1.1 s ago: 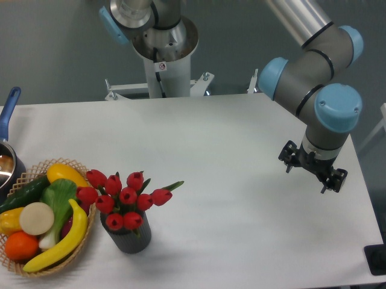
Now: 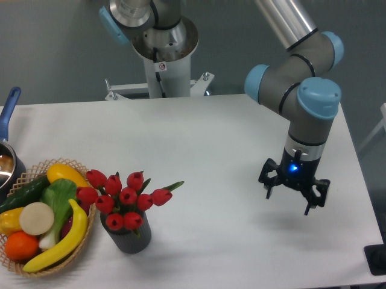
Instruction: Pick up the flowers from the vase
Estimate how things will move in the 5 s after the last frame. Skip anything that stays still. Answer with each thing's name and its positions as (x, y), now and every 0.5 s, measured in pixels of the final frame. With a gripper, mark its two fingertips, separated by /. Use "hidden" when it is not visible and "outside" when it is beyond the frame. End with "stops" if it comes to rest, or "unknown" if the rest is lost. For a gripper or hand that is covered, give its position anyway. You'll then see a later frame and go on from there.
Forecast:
red tulip bouquet: (123, 202) (123, 202) (123, 202) (123, 202) (123, 202) (119, 201) (113, 198) (113, 194) (112, 175) (120, 158) (147, 146)
dark gray ribbed vase: (125, 224) (125, 224) (125, 224) (125, 224) (125, 224) (125, 223) (124, 221) (122, 218) (119, 216) stops
gripper: (307, 208)/(272, 194) (264, 228)/(230, 208) (212, 219)/(182, 191) (178, 215)/(153, 186) (149, 216)/(127, 183) (130, 215)/(112, 185) (117, 202)/(117, 202) (117, 199)/(117, 199) (113, 184)/(113, 184) (121, 172)/(121, 172) (142, 161)/(142, 161)

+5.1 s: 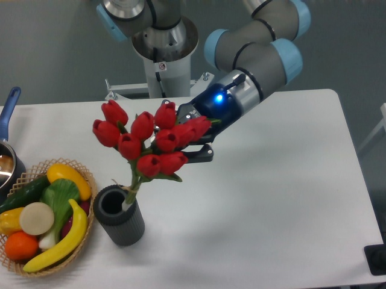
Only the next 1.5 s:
red tulip bouquet: (150, 145) (190, 164) (229, 183) (269, 202)
gripper: (143, 160)/(143, 160) (193, 175)/(193, 175) (235, 197)/(235, 197) (272, 195)/(272, 195)

